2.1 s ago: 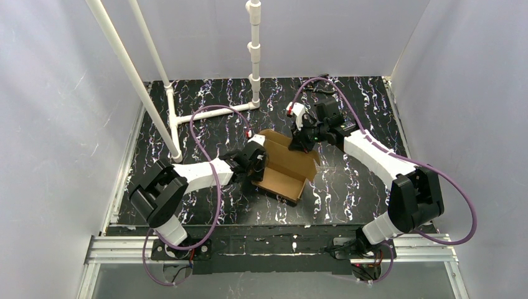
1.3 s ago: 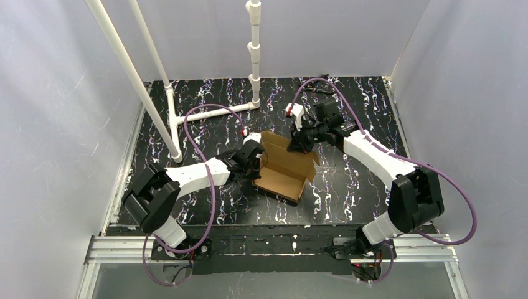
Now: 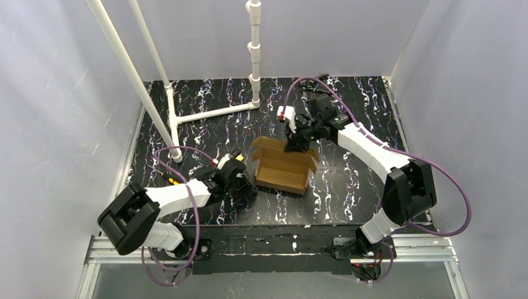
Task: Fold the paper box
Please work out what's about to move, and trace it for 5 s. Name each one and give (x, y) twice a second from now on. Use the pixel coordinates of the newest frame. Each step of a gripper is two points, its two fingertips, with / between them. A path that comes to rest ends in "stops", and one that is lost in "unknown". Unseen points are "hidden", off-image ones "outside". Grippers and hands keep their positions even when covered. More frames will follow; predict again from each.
robot's left gripper: (255, 189)/(256, 189) (259, 186)/(260, 185) (251, 191)/(253, 190) (237, 196)/(252, 187) (243, 195)/(253, 192) (258, 194)/(260, 192) (260, 189)/(262, 187) (262, 184)/(263, 183) (260, 174)/(260, 174) (249, 181)/(257, 176) (253, 167)/(264, 165)
robot's right gripper: (284, 150)/(284, 150) (284, 164)/(284, 164) (288, 158)/(288, 154) (287, 153)/(290, 143) (290, 154)/(293, 145) (290, 165)/(293, 156) (290, 157)/(292, 151) (290, 155)/(290, 155) (288, 158)/(288, 158) (290, 150)/(292, 145) (293, 154)/(300, 140)

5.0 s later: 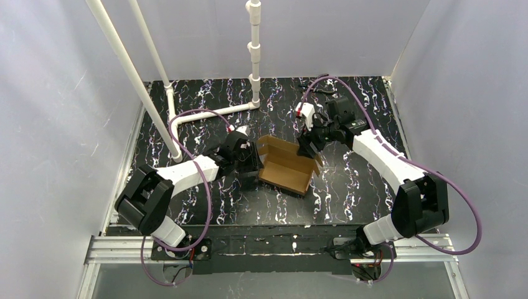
brown cardboard box: (288, 166) (280, 158) (280, 161) (280, 164) (279, 166) (276, 174) (275, 178) (275, 178) (275, 178) (275, 178) (278, 175)
robot's left gripper: (255, 167)/(262, 166) (255, 168)/(257, 168) (244, 166)/(251, 165) (250, 196)/(251, 195) (261, 188)/(261, 187) (256, 183)/(257, 182) (244, 185)/(247, 184) (238, 177)/(253, 174) (239, 165)/(258, 162) (240, 166)/(259, 163) (240, 162)/(258, 163)
robot's right gripper: (297, 153)/(304, 140) (295, 160)/(302, 145) (296, 160)/(300, 142) (294, 122)/(296, 117) (276, 153)/(277, 151) (278, 168)/(278, 167) (288, 151)/(293, 145) (284, 149)/(291, 130) (275, 167)/(280, 148) (274, 174)/(280, 154) (286, 161)/(289, 152)

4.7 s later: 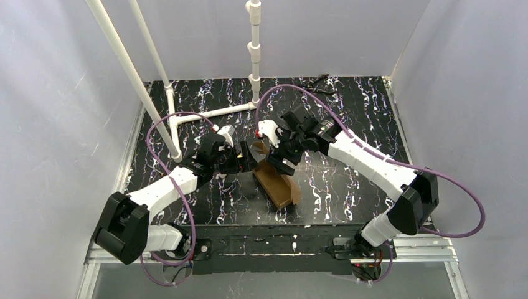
robot's left gripper: (240, 167)/(258, 164) (242, 162)/(259, 164) (243, 161)/(261, 164) (250, 183)/(261, 183) (255, 176)/(257, 176) (250, 177)/(260, 177) (244, 176)/(263, 175) (251, 181)/(260, 180) (254, 177)/(255, 177) (247, 175)/(258, 177) (250, 171)/(263, 174)
robot's right gripper: (278, 172)/(283, 153) (288, 157)/(289, 154) (287, 156)/(287, 156) (284, 156)/(284, 156) (285, 156)/(285, 156) (285, 157)/(285, 157) (284, 157)/(284, 157) stops

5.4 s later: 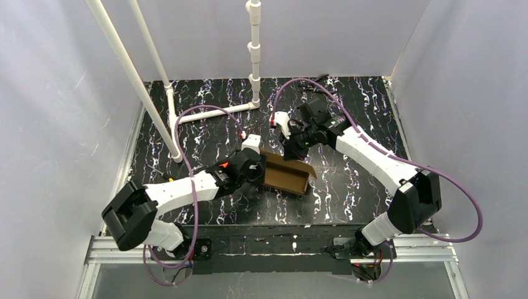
robot's left gripper: (251, 169)/(264, 171) (239, 180)/(261, 180) (236, 185)/(253, 182) (236, 184)/(255, 184) (242, 178)/(262, 179) (248, 177)/(261, 178) (255, 176)/(257, 176) (251, 176)/(258, 178) (252, 174)/(260, 176) (255, 176)/(259, 177) (257, 176)/(258, 176)
robot's right gripper: (284, 158)/(284, 158) (286, 161)/(286, 161) (298, 161)/(298, 161) (296, 160)/(296, 160) (293, 160)/(293, 160) (289, 158)/(289, 158) (289, 159)/(289, 159) (287, 162)/(288, 159) stops

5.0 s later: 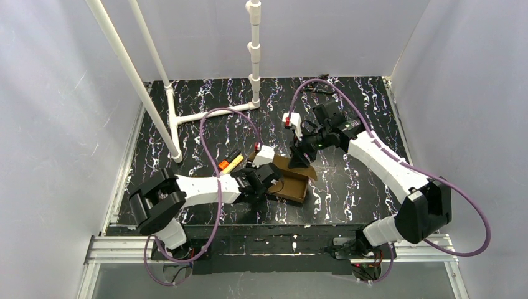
brown cardboard box: (288, 179) (285, 176) (282, 172) (280, 172) (281, 177) (280, 175) (280, 173) (280, 171) (279, 172) (276, 179) (276, 179)
robot's left gripper: (251, 175)/(261, 177) (248, 178)/(261, 180) (250, 186)/(252, 186) (248, 194)/(248, 194) (254, 176)/(254, 175) (243, 190)/(244, 190) (256, 188)/(256, 188) (254, 186)/(254, 185) (241, 191)/(245, 188) (250, 195)/(251, 194) (253, 191)/(253, 190)
robot's right gripper: (287, 166)/(290, 156) (290, 158)/(291, 157) (290, 154)/(290, 154) (288, 157)/(288, 157) (288, 164)/(288, 164) (288, 159)/(288, 159) (287, 160)/(287, 160) (288, 159)/(288, 158) (285, 157)/(290, 145) (288, 142)/(293, 130) (278, 163)/(278, 162)

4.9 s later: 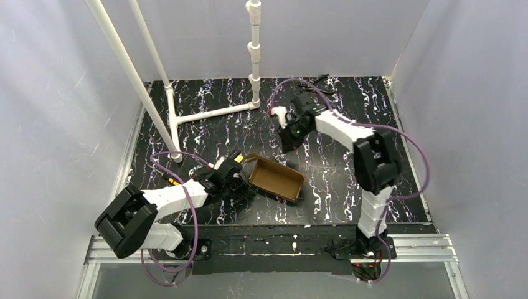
robot's left gripper: (253, 191)/(254, 190) (253, 190)/(254, 189) (252, 187)/(252, 186) (231, 193)/(243, 188) (220, 173)/(242, 180) (216, 166)/(236, 174) (217, 165)/(238, 172) (220, 166)/(240, 172) (227, 166)/(236, 168) (226, 169)/(233, 171) (225, 169)/(229, 170)
robot's right gripper: (283, 152)/(283, 151) (271, 173)/(271, 172) (277, 161)/(279, 157) (288, 148)/(295, 132) (312, 166)/(319, 147) (314, 169)/(322, 151) (315, 168)/(323, 151) (314, 170)/(322, 153) (317, 172)/(325, 156) stops

